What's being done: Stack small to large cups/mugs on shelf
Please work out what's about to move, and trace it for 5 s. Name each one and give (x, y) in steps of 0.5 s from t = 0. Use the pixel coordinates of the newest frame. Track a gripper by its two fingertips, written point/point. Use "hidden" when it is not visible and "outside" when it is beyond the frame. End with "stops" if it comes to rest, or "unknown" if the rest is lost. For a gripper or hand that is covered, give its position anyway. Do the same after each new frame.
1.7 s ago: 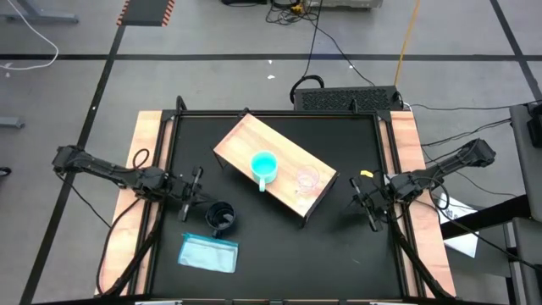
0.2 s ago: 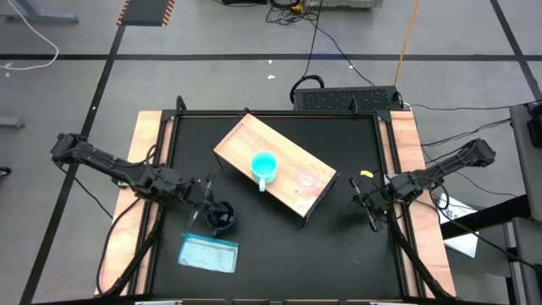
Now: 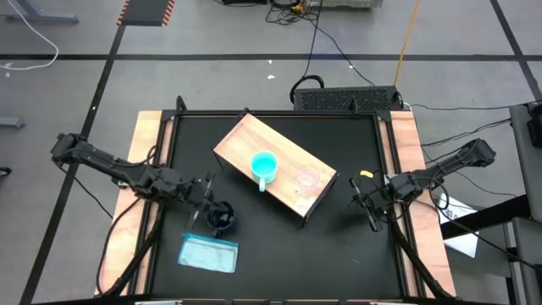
left gripper: (228, 213)/(229, 210) (226, 204)/(227, 201) (223, 199)/(224, 197) (217, 204)/(218, 202) (213, 211)/(214, 206) (211, 215)/(214, 206) (209, 219)/(214, 204) stops

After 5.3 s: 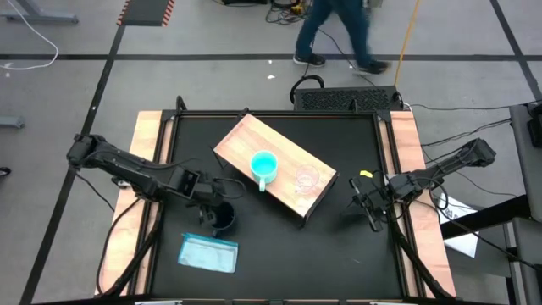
left gripper: (212, 223)/(215, 209) (212, 224)/(215, 210) (211, 224)/(215, 210) (211, 224)/(214, 210) (210, 225)/(213, 212) (210, 225)/(213, 212) (210, 225)/(213, 212) (210, 224)/(213, 215) stops

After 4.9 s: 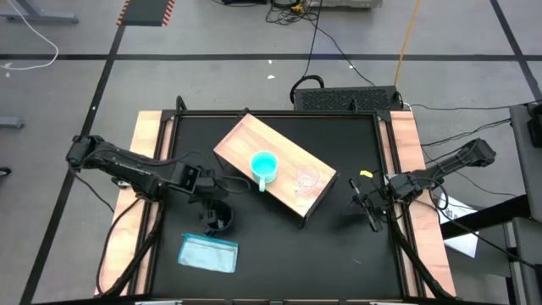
dark navy mug: (218, 217) (224, 209) (225, 208) (219, 215) stops
left gripper: (208, 223)/(212, 219) (211, 214)/(215, 209) (211, 213)/(215, 208) (210, 221)/(214, 216) stops

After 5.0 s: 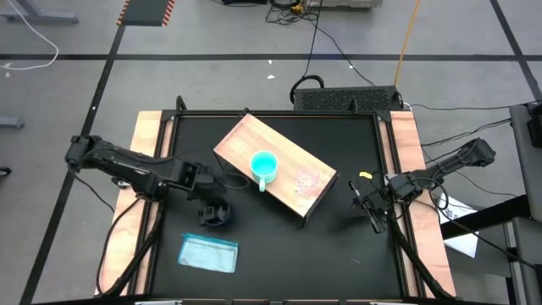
dark navy mug: (216, 213) (217, 211) (218, 196) (223, 179) (229, 166) (228, 155) (226, 151) (228, 150) (231, 147) (235, 144) (236, 143)
left gripper: (208, 219)/(211, 216) (208, 215)/(211, 212) (210, 201)/(212, 197) (213, 184)/(216, 181) (220, 170)/(224, 167) (222, 158)/(225, 155) (221, 153)/(224, 150) (223, 152)/(226, 148) (227, 148)/(231, 145) (232, 145)/(235, 142) (233, 144)/(237, 141)

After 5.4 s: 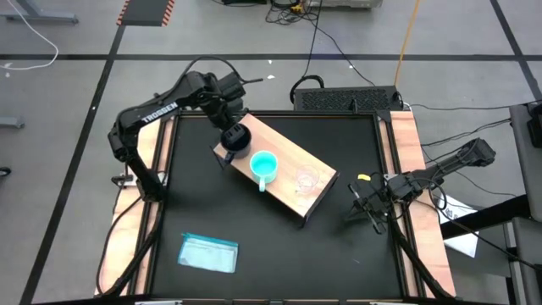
left gripper: (234, 144)/(237, 141) (234, 145)/(237, 142) (234, 146)/(237, 142) (235, 146)/(238, 142) (235, 146)/(238, 142) (234, 146)/(238, 142) (233, 147)/(238, 142) (232, 147)/(238, 142) (231, 147)/(238, 141) (231, 136)/(237, 131) (226, 133)/(233, 128)

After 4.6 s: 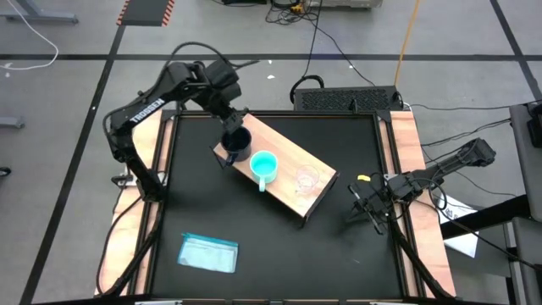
left gripper: (230, 134)/(237, 129) (225, 133)/(232, 128) (219, 135)/(226, 130) (213, 136)/(220, 132) (202, 144)/(208, 140) (201, 154)/(206, 148) (210, 158)/(212, 153) (215, 173)/(215, 169) (217, 175)/(217, 172) (215, 178)/(215, 176) (214, 182)/(214, 180)
right gripper: (347, 222)/(346, 219) (347, 222)/(346, 219) (347, 222)/(346, 219) (347, 222)/(346, 219) (347, 222)/(346, 219) (347, 222)/(346, 219) (347, 222)/(346, 219) (347, 222)/(346, 219) (346, 219)/(344, 217) (343, 215)/(341, 212) (341, 213)/(340, 210)

